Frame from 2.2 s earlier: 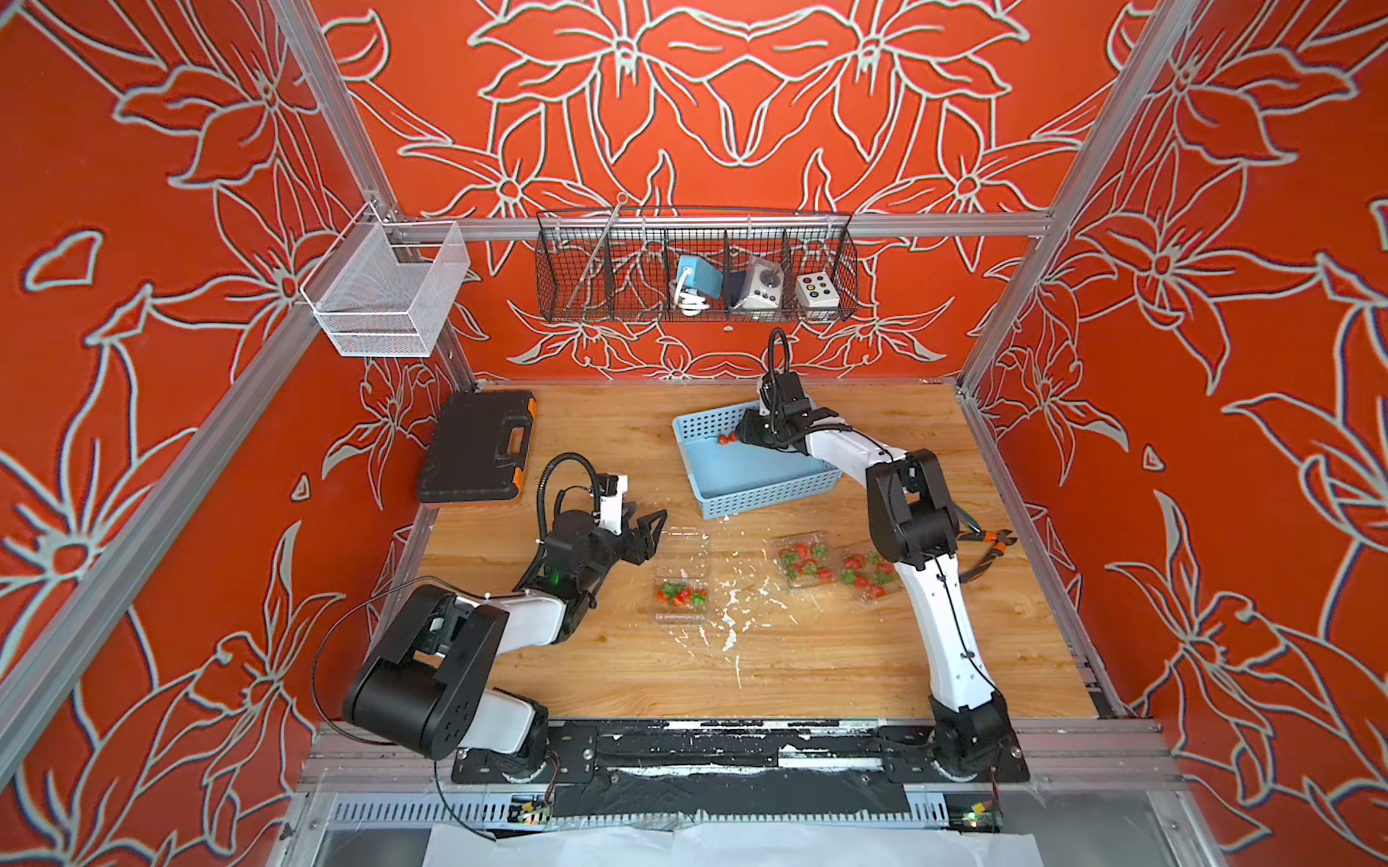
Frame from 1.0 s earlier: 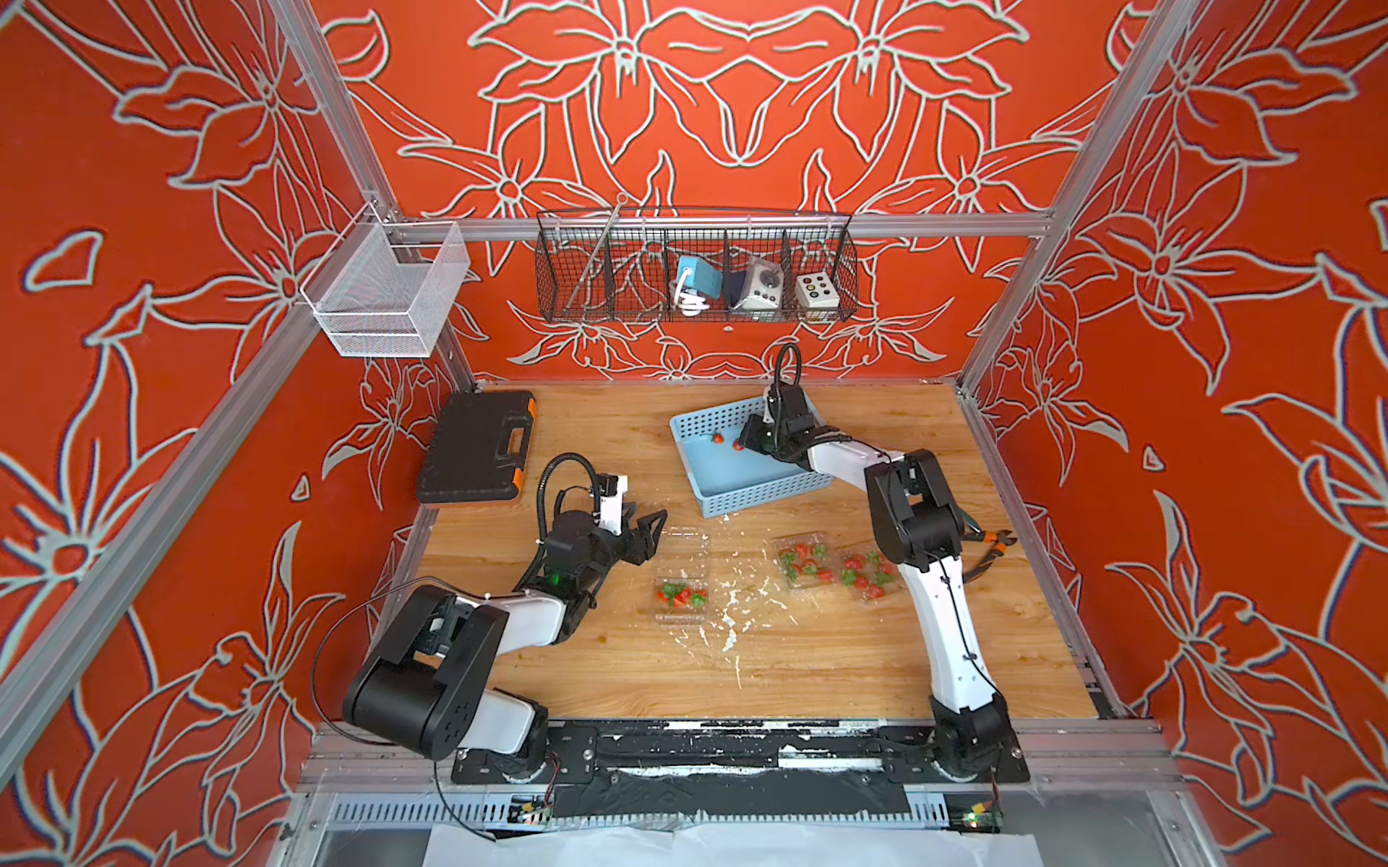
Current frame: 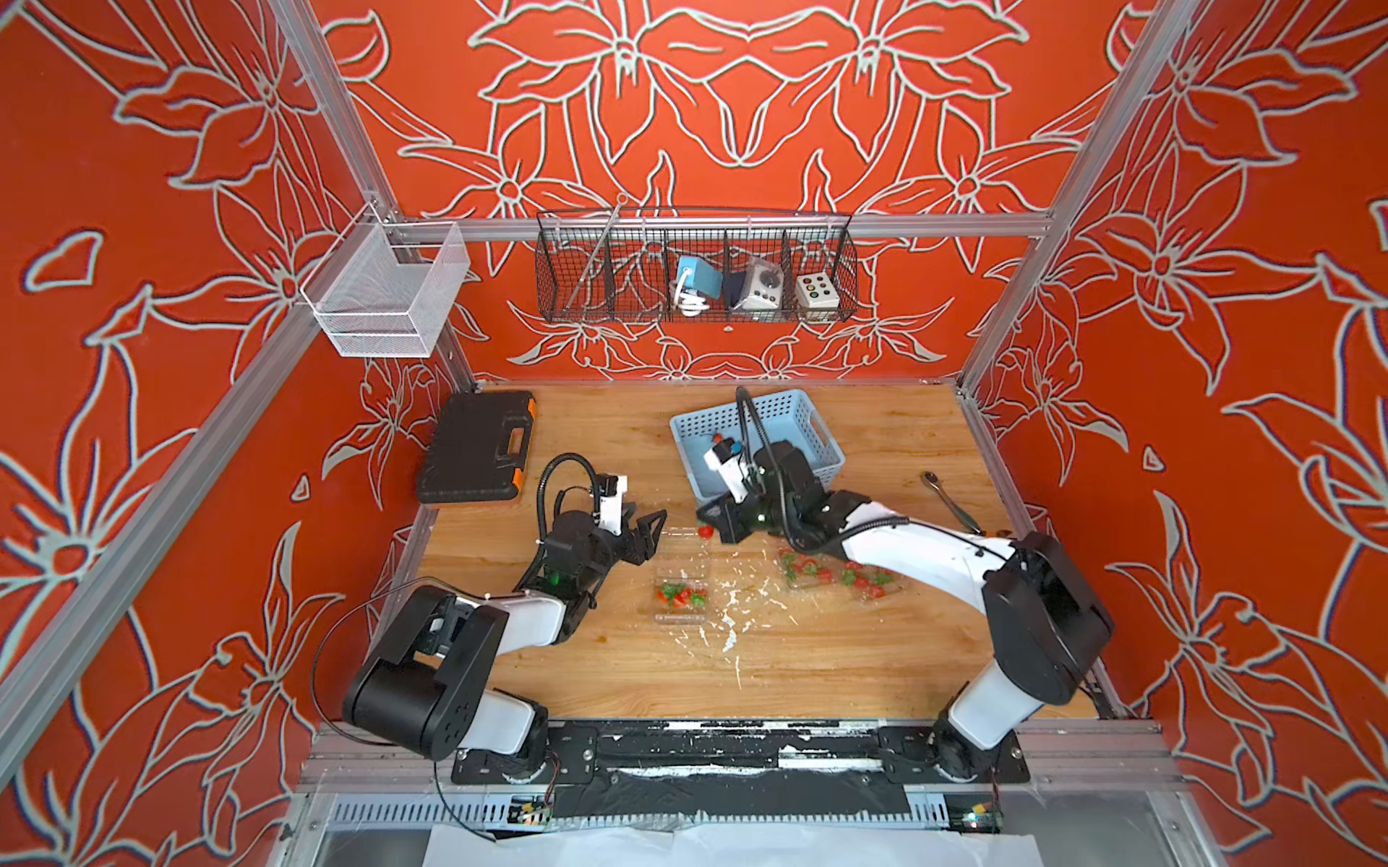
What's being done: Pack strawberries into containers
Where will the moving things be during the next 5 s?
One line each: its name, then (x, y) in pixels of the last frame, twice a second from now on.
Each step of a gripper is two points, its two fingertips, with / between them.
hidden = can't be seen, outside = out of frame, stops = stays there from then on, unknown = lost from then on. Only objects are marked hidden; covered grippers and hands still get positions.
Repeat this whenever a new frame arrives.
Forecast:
red strawberry: (705, 531) (687, 605) (685, 618) (694, 623) stops
right gripper: (701, 520)/(714, 538) (679, 594)/(696, 611) (681, 609)/(694, 626) (715, 512)/(732, 532) (724, 440)/(735, 459) (710, 440)/(721, 456) (710, 437)/(721, 452) (711, 434)/(722, 450) (709, 434)/(720, 449) (704, 436)/(714, 450) (699, 438)/(707, 451)

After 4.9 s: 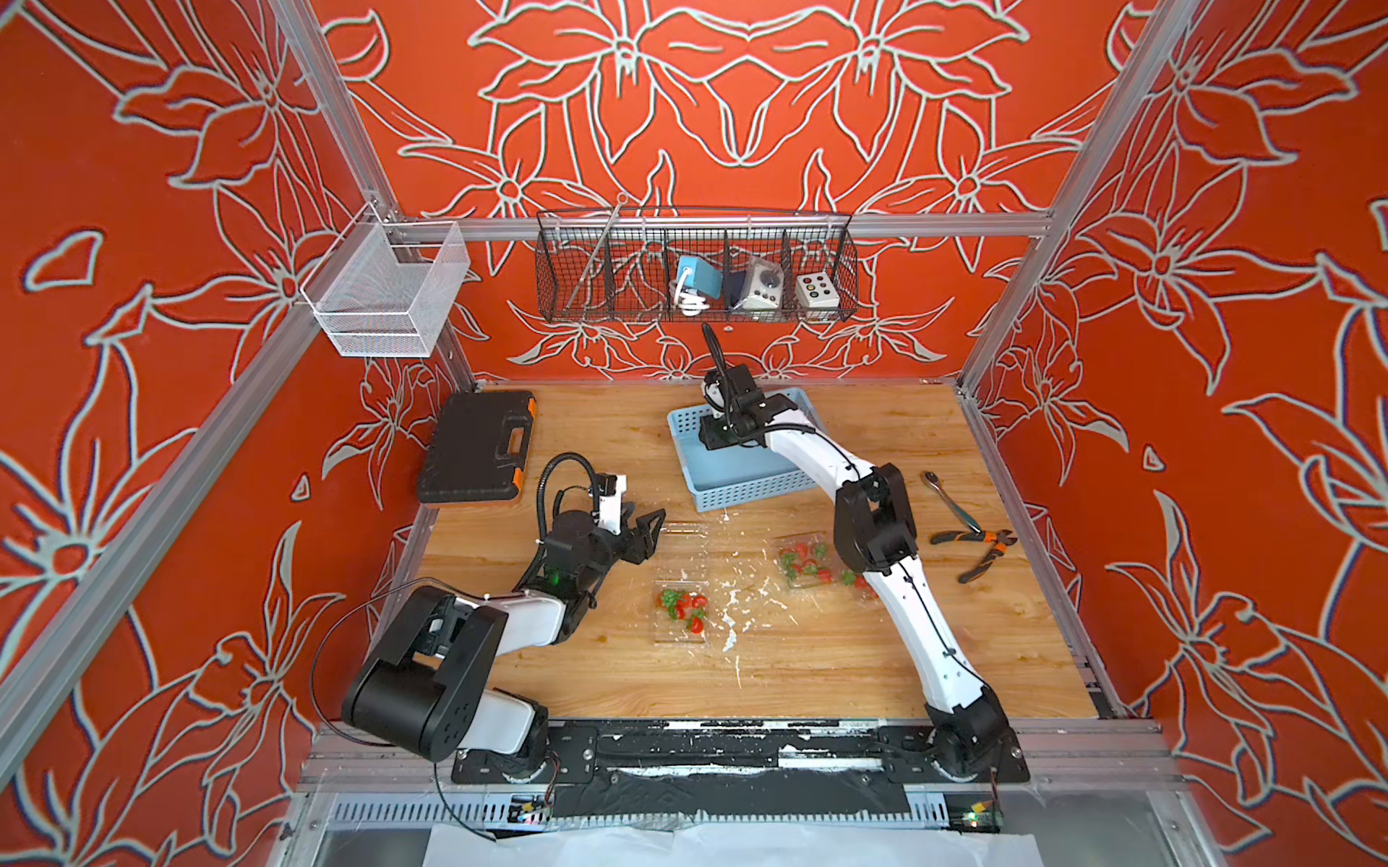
red strawberry: hidden hidden hidden hidden (696, 512) hidden hidden (683, 613) (683, 613) (687, 617) (692, 620)
left gripper: (664, 512)/(653, 548) (664, 512)/(653, 548) (664, 512)/(653, 548) (661, 510)/(651, 549) (653, 513)/(644, 552) (653, 521)/(643, 557) (658, 528)/(645, 561) (666, 532)/(651, 563) (682, 540)/(661, 569) (696, 550)/(671, 579) (708, 560)/(680, 590)
right gripper: (701, 438)/(709, 451) (694, 440)/(701, 451) (707, 444)/(714, 455) (717, 458)/(722, 470) (695, 520)/(701, 538) (680, 596)/(691, 613) (674, 626)/(687, 642) (707, 593)/(727, 616) (733, 582)/(755, 606) (745, 580)/(766, 605) (755, 579)/(775, 605)

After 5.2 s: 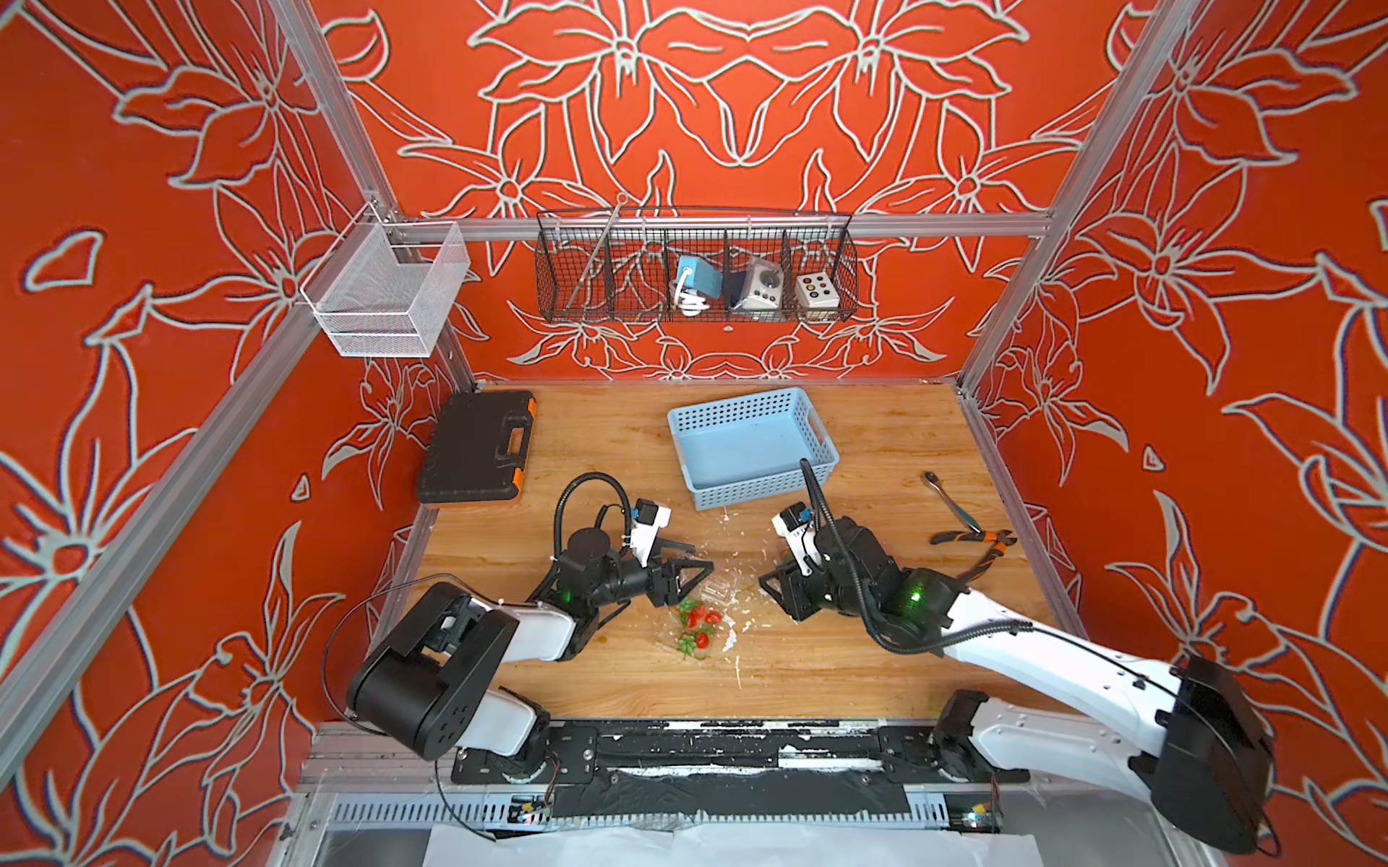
red strawberry: (694, 622) (701, 631) (703, 633) (700, 634) (697, 639) (701, 643) stops
clear clamshell container: (698, 607) (707, 620) (707, 626) (698, 634) (695, 637) (701, 645) stops
left gripper: (714, 564)/(683, 594) (716, 577)/(681, 607) (709, 583)/(677, 616) (701, 579)/(671, 614) (697, 593)/(671, 629) (702, 625)/(676, 656) (701, 642)/(675, 674) stops
right gripper: (759, 579)/(779, 605) (750, 583)/(770, 607) (729, 583)/(750, 605) (718, 611)/(741, 632) (716, 634)/(738, 656) (719, 643)/(741, 665) (733, 650)/(754, 673) (726, 665)/(746, 686) (711, 672)/(721, 692) (703, 675)/(707, 695) (706, 674)/(708, 694)

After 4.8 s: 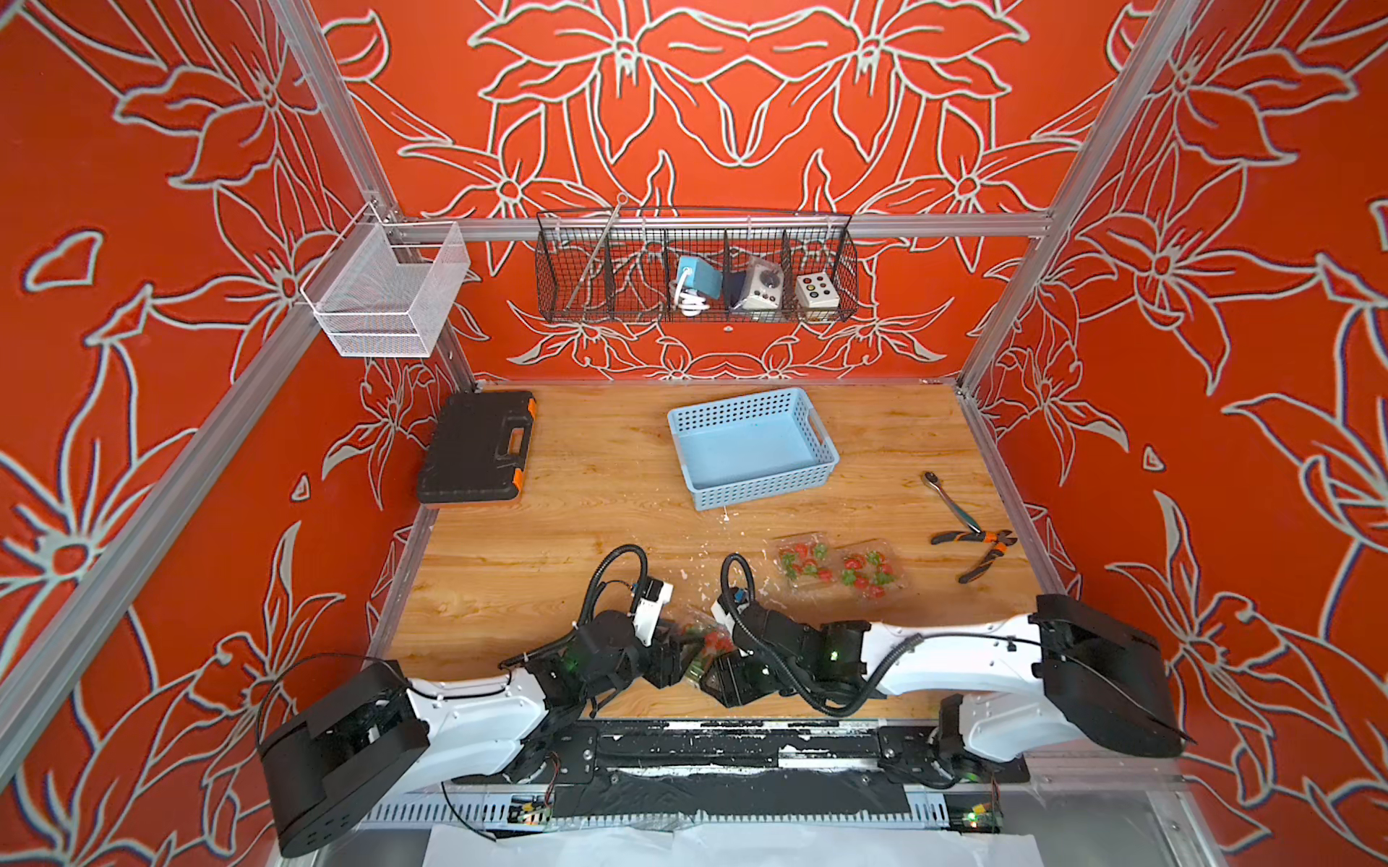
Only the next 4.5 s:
red strawberry: (709, 646) (709, 646) (709, 646) (709, 644) (731, 626) stops
clear clamshell container: (707, 652) (707, 652) (707, 652) (707, 648) (729, 629) stops
left gripper: (703, 642)/(679, 674) (703, 642)/(679, 674) (705, 637)/(681, 672) (705, 635)/(681, 672) (733, 605)/(711, 637) (683, 501)/(674, 546) (624, 497)/(628, 544) (581, 505)/(594, 548) (588, 514)/(596, 559) (592, 512)/(601, 559)
right gripper: (705, 674)/(707, 694) (707, 674)/(709, 694) (703, 674)/(707, 694) (707, 661)/(714, 681) (753, 579)/(770, 605) (878, 494)/(874, 527) (886, 498)/(883, 530) stops

